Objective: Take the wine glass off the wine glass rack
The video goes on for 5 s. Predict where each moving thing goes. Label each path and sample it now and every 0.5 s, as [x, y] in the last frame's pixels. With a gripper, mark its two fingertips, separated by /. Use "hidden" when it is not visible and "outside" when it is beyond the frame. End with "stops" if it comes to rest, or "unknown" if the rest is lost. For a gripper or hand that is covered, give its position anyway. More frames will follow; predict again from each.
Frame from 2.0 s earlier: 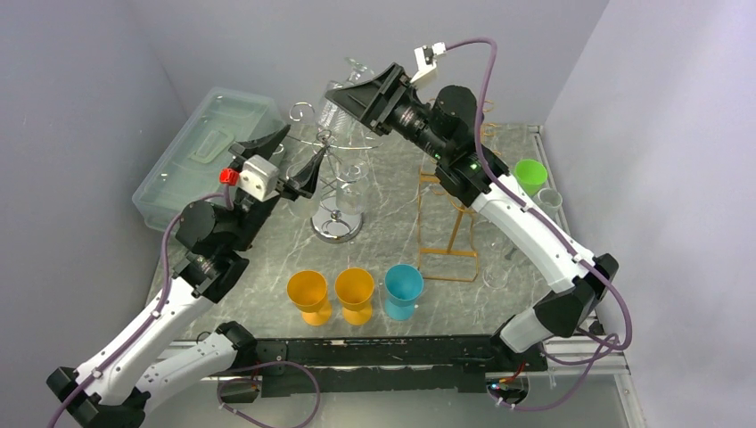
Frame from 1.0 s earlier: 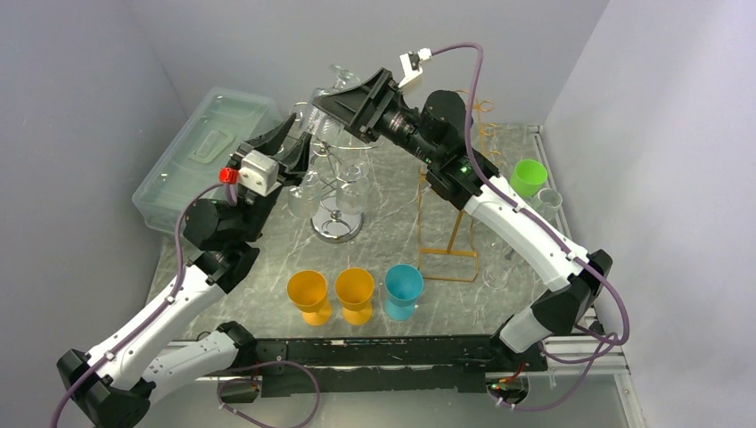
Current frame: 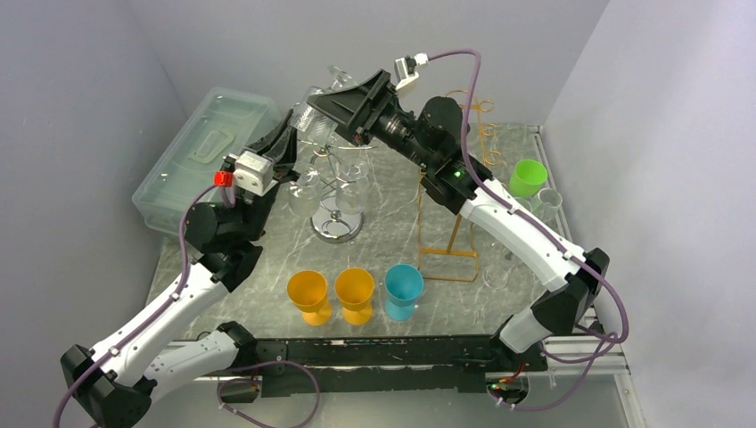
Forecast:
clear wine glass: [319, 109] [317, 113] [269, 126] [221, 139] [214, 198] [242, 244] [254, 255] [256, 253] [260, 248] stops
robot's left gripper: [297, 112]/[297, 112] [293, 117]/[293, 117] [266, 118]/[266, 118] [204, 127]/[204, 127] [200, 206]/[200, 206] [236, 250]/[236, 250] [243, 260]/[243, 260] [246, 260]/[246, 260] [250, 252]/[250, 252] [251, 250]/[251, 250] [248, 249]/[254, 247]
robot's right gripper: [309, 99]/[316, 113] [307, 105]/[315, 118] [311, 103]/[323, 114] [325, 116]/[353, 120] [345, 141]/[381, 137] [352, 155]/[387, 146] [354, 160]/[390, 149] [355, 166]/[391, 154] [354, 169]/[390, 156] [353, 173]/[388, 159] [351, 175]/[386, 161]

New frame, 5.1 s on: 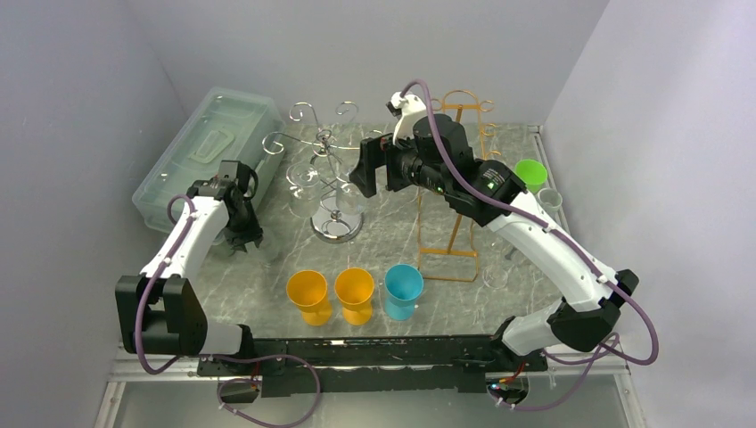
robot's left gripper: [245, 250]/[256, 246] [236, 246]/[255, 239] [225, 232]/[250, 221] [207, 219]/[244, 204] [206, 205]/[245, 193] [208, 200]/[247, 189] [208, 196]/[247, 186] [208, 194]/[247, 184] [210, 194]/[249, 185] [213, 195]/[252, 186] [217, 194]/[255, 186]
robot's right gripper: [351, 176]/[386, 162] [349, 183]/[383, 168] [342, 177]/[379, 160] [335, 171]/[371, 157] [338, 166]/[370, 156] [338, 168]/[366, 160] [340, 168]/[363, 161] [340, 170]/[364, 163] stops

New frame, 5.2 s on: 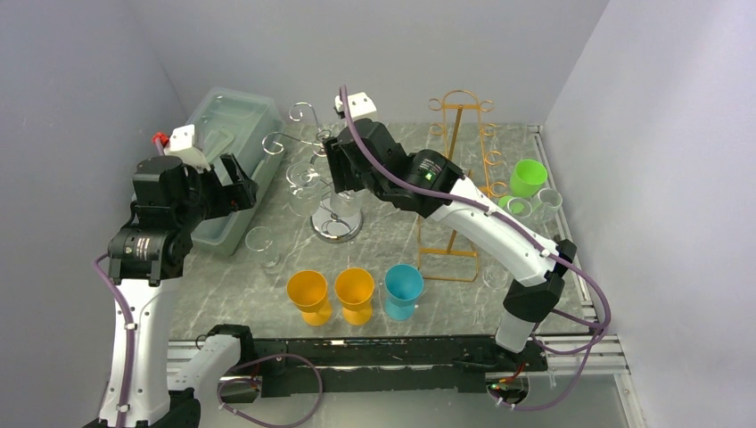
clear wine glass: [346, 197] [344, 196] [340, 195] [337, 192] [340, 186] [349, 179] [360, 179] [371, 180] [384, 180] [398, 178] [403, 171]
robot's left gripper: [218, 193]/[256, 185] [218, 192]/[256, 184] [219, 191]/[257, 183] [219, 189]/[257, 181] [222, 186]/[259, 179] [226, 181]/[263, 175] [234, 170]/[270, 170] [251, 155]/[284, 160] [303, 149]/[333, 167] [326, 146]/[354, 162] [347, 151]/[365, 151]
robot's right gripper: [335, 171]/[359, 163] [333, 171]/[356, 162] [326, 169]/[350, 160] [324, 168]/[347, 158] [329, 159]/[352, 150] [338, 153]/[361, 146] [346, 157]/[369, 151] [359, 153]/[384, 148] [372, 155]/[397, 151] [391, 152]/[417, 148] [404, 136]/[431, 134]

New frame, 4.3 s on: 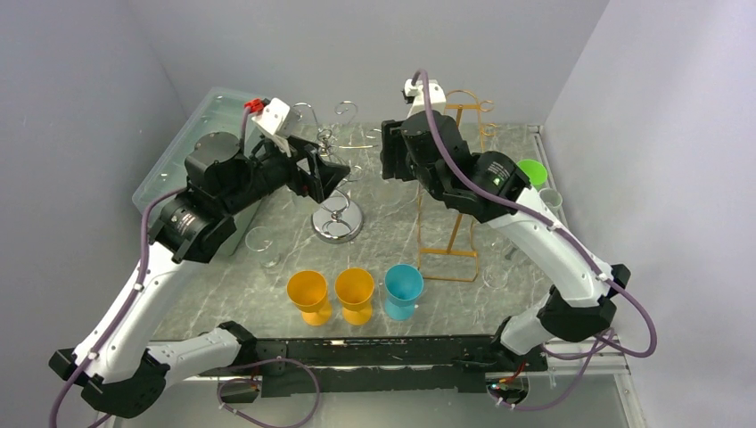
clear wine glass: [395, 180] [405, 174] [399, 151] [386, 129] [367, 127] [360, 126] [355, 134] [294, 161] [250, 210] [231, 260] [243, 286]
robot's left gripper: [319, 146]/[348, 167] [342, 150]/[363, 155] [346, 154]/[358, 147] [345, 141]/[349, 130] [353, 129]/[351, 120] [352, 127]/[351, 123] [346, 132]/[346, 132] [304, 157]/[305, 157] [242, 223]/[243, 223] [242, 262]/[243, 262] [253, 282]/[254, 282]
robot's right gripper: [385, 154]/[410, 150] [402, 142]/[428, 140] [402, 121]/[428, 120] [405, 88]/[424, 92] [385, 90]/[397, 96] [378, 92]/[383, 100] [381, 102]/[389, 109] [381, 113]/[401, 118] [369, 128]/[399, 128] [374, 135]/[408, 132] [380, 138]/[415, 134]

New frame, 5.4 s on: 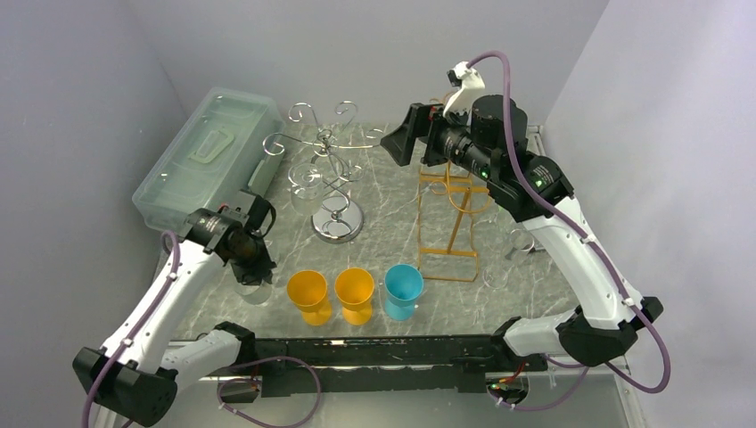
robot's left gripper: [267, 282]/[268, 282] [273, 293]/[274, 293] [270, 293]/[276, 289] [266, 283]/[281, 274] [251, 262]/[280, 245] [224, 213]/[264, 200] [248, 169]/[291, 170] [289, 166]/[328, 179] [288, 166]/[325, 179] [293, 167]/[325, 179] [295, 170]/[322, 180]
robot's right gripper: [384, 139]/[419, 134] [384, 147]/[418, 142] [385, 149]/[419, 143] [387, 149]/[422, 143] [388, 148]/[424, 143] [391, 148]/[428, 143] [396, 149]/[434, 146] [397, 148]/[435, 146] [397, 151]/[435, 149] stops

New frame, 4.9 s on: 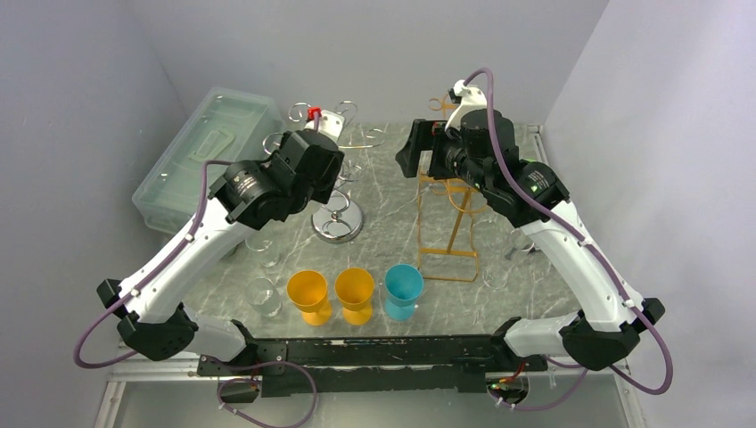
clear wine glass: [306, 193] [306, 193] [303, 195] [301, 195] [299, 193] [302, 190] [312, 187] [321, 188] [327, 195] [330, 203] [333, 209]
robot's left gripper: [295, 170]/[322, 180] [297, 170]/[321, 180] [294, 170]/[318, 179] [289, 168]/[314, 177] [283, 164]/[309, 172] [284, 158]/[310, 165] [296, 155]/[321, 163] [308, 158]/[332, 167] [312, 165]/[336, 175] [316, 176]/[339, 186] [317, 180]/[340, 188]
robot's right gripper: [399, 155]/[437, 153] [399, 156]/[437, 154] [399, 156]/[437, 154] [399, 156]/[437, 154] [399, 156]/[437, 154] [398, 156]/[436, 154] [398, 156]/[436, 154] [397, 156]/[435, 155] [395, 159]/[432, 157] [388, 170]/[424, 166] [381, 177]/[415, 173]

